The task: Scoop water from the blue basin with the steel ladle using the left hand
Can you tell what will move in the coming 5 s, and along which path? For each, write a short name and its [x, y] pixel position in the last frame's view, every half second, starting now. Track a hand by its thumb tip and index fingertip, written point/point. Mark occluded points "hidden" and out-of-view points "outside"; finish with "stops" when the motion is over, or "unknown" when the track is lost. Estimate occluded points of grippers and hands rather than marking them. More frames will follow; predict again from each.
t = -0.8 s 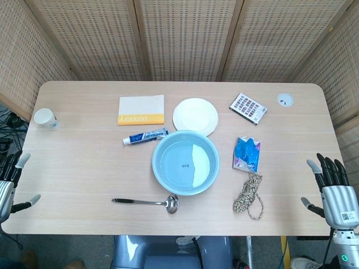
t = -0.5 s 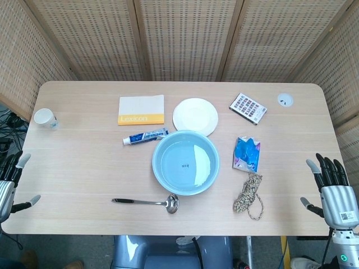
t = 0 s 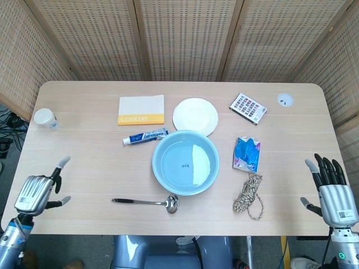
steel ladle with black handle: [149, 203] [149, 203] [149, 203] [149, 203] [149, 203] [149, 203] [150, 203] [146, 201] [134, 199] [142, 174] [162, 156]
left robot hand: [70, 197]/[70, 157] [106, 206]/[113, 186] [118, 206]/[123, 193] [127, 205]/[130, 198] [129, 204]/[133, 198] [132, 204]/[135, 198] [133, 203]/[135, 198] [130, 199]/[131, 194] [116, 194]/[118, 189] [123, 166]/[126, 162] [143, 149]/[147, 144]

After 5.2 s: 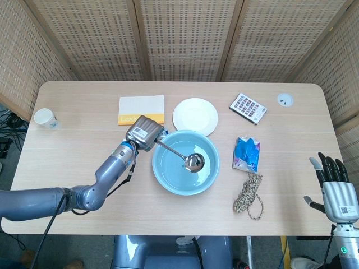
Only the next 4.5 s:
steel ladle with black handle: [173, 151] [176, 156] [180, 159] [180, 159] [180, 160] [181, 161] [180, 159] [179, 155] [178, 149] [174, 143]
left robot hand: [155, 145]/[159, 139] [160, 150]/[164, 145] [166, 151]/[170, 147] [168, 152]/[172, 148] [168, 153]/[172, 149] [168, 153]/[172, 150] [168, 152]/[172, 148] [167, 148]/[171, 144] [164, 143]/[169, 139] [160, 137]/[165, 133]

